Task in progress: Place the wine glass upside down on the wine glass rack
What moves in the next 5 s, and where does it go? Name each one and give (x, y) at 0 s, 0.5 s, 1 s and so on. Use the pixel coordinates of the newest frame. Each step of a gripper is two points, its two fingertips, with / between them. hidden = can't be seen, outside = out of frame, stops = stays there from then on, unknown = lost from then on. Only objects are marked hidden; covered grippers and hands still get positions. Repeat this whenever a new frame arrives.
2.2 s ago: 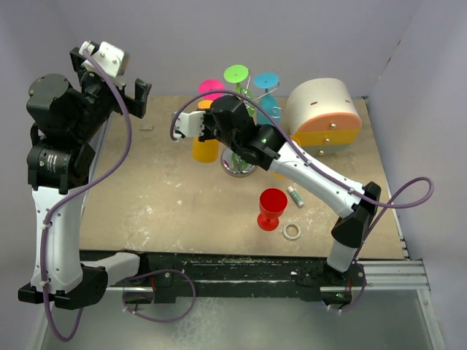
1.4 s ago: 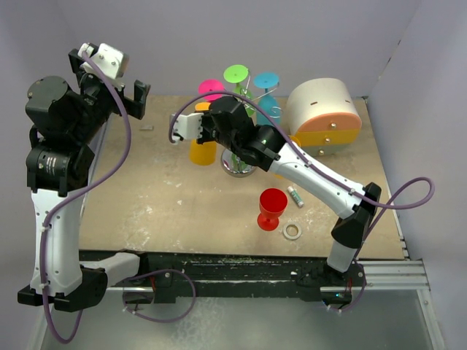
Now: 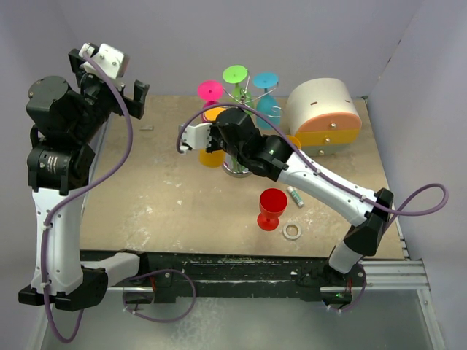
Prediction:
red wine glass: (271, 209) (271, 209) (271, 209) (271, 209) (271, 209) (271, 209) (271, 209) (269, 205) (262, 193) (254, 181) (245, 158)
robot's left gripper: (110, 65)/(148, 84) (115, 69)/(151, 87) (122, 74)/(156, 93) (139, 87)/(168, 108) (149, 105)/(174, 126) (145, 120)/(170, 137) (143, 120)/(169, 136) (143, 120)/(168, 137) (141, 120)/(167, 136) (140, 118)/(166, 132) (149, 121)/(172, 138)
robot's right gripper: (221, 120)/(221, 118) (226, 128)/(226, 119) (232, 139)/(234, 113) (256, 135)/(265, 104) (292, 166)/(303, 140) (280, 196)/(286, 178) (272, 194)/(276, 182) (274, 191)/(275, 187) (274, 188)/(274, 188) (263, 164)/(263, 164) (255, 134)/(255, 134)

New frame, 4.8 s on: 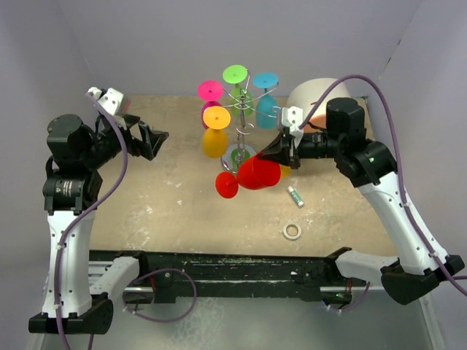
red wine glass: (250, 175) (243, 145) (238, 123) (236, 117) (233, 116) (231, 117) (229, 119) (224, 124) (213, 123) (219, 124) (245, 132)
robot's left gripper: (141, 117)/(168, 132) (160, 126)/(179, 143) (178, 123)/(188, 130) (194, 127)/(200, 131) (198, 127)/(201, 128) (199, 127)/(200, 128) (199, 126)/(199, 126) (192, 124)/(192, 124) (174, 115)/(174, 115) (177, 106)/(177, 106) (210, 106)/(210, 106)
robot's right gripper: (258, 155)/(258, 155) (254, 115)/(254, 115) (255, 103)/(255, 103) (254, 98)/(254, 98) (248, 99)/(248, 99) (246, 99)/(246, 99) (244, 101)/(244, 101) (242, 114)/(246, 105) (261, 127)/(271, 105) (298, 112)/(318, 98) (314, 129)/(333, 120)

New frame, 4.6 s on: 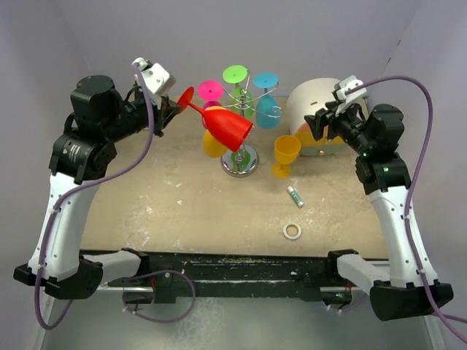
red wine glass: (221, 125) (252, 134) (264, 136) (262, 135) (257, 136) (251, 137) (245, 141) (245, 145) (247, 149) (250, 152) (252, 153)
robot's left gripper: (182, 106)/(182, 106) (220, 106)/(220, 106) (258, 112)/(258, 112) (254, 109)/(254, 109) (250, 115)/(250, 115) (243, 115)/(243, 115) (238, 119)/(238, 119) (238, 122)/(238, 122) (240, 125)/(240, 125) (244, 126)/(244, 126) (250, 129)/(250, 130)
robot's right gripper: (306, 115)/(325, 103) (319, 129)/(337, 120) (324, 128)/(343, 118) (322, 132)/(340, 122) (321, 133)/(339, 123) stops

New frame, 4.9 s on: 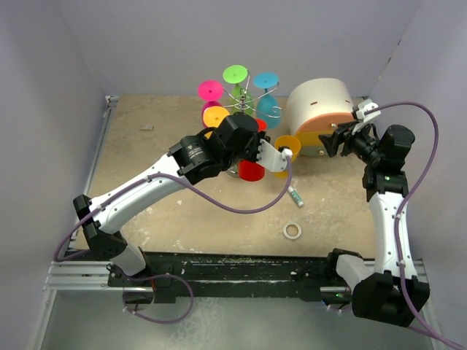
red wine glass: (252, 153) (251, 152) (246, 146) stops
yellow-orange wine glass: (285, 155) (285, 155) (285, 155) (285, 155) (285, 155) (285, 155) (286, 155) (290, 156) (302, 151) (328, 125) (334, 99)
robot's left gripper: (250, 130)/(250, 130) (252, 128)/(252, 132) (256, 127)/(255, 136) (257, 134)/(256, 150) (228, 119)/(234, 151) (186, 100)/(205, 132) (182, 101)/(202, 132) (184, 101)/(203, 132) (184, 100)/(204, 131) (190, 99)/(212, 127) (205, 99)/(224, 126)
robot's right gripper: (320, 134)/(337, 125) (318, 136)/(336, 126) (318, 136)/(336, 126) (318, 137)/(335, 126) (308, 148)/(321, 133) (289, 163)/(296, 146) (284, 165)/(288, 153) (289, 167)/(290, 164) (294, 166)/(294, 165) (317, 148)/(317, 148) (337, 113)/(337, 113)

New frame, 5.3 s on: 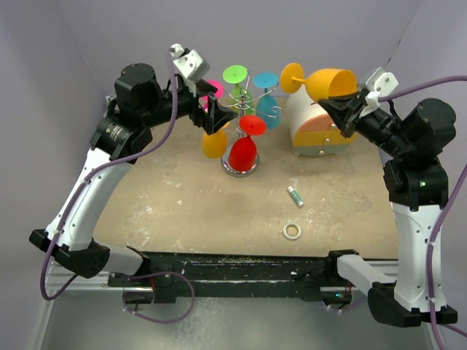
yellow-orange wine glass: (323, 84) (303, 91) (298, 98) (297, 101) (288, 100) (267, 89) (245, 69) (263, 72) (288, 87) (299, 100) (296, 112)
robot's left gripper: (218, 89)/(237, 112) (242, 90)/(257, 102) (257, 98)/(263, 102) (262, 101)/(262, 101) (253, 94)/(253, 94) (224, 75)/(224, 75) (203, 57)/(203, 57) (230, 54)/(230, 54) (268, 64)/(268, 64) (283, 76)/(283, 76) (288, 88)/(288, 88)
robot's right gripper: (321, 98)/(321, 98) (307, 103)/(307, 103) (303, 112)/(303, 111) (303, 114)/(303, 114) (299, 127)/(307, 110) (314, 128)/(334, 102) (335, 102)/(363, 94) (328, 124)/(353, 117) (338, 125)/(364, 121) (342, 126)/(368, 124) (340, 127)/(366, 125)

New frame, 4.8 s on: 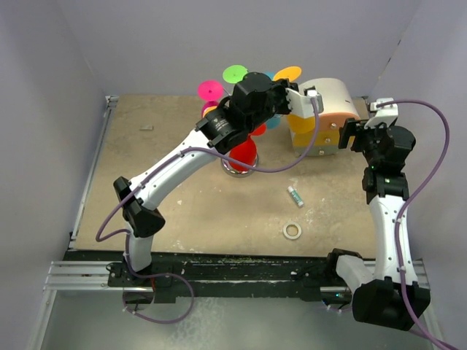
yellow-orange wine glass: (298, 106) (293, 118) (284, 124) (278, 126) (273, 123) (269, 127) (270, 132) (272, 136) (273, 137) (276, 137) (278, 140)
robot's left gripper: (285, 81)/(285, 81) (286, 93)/(286, 93) (280, 101)/(280, 101) (272, 102)/(272, 102) (266, 97)/(266, 97) (264, 104)/(264, 104) (265, 107)/(265, 107) (268, 110)/(268, 110) (269, 111)/(269, 111) (272, 111)/(272, 111) (277, 114)/(277, 115)

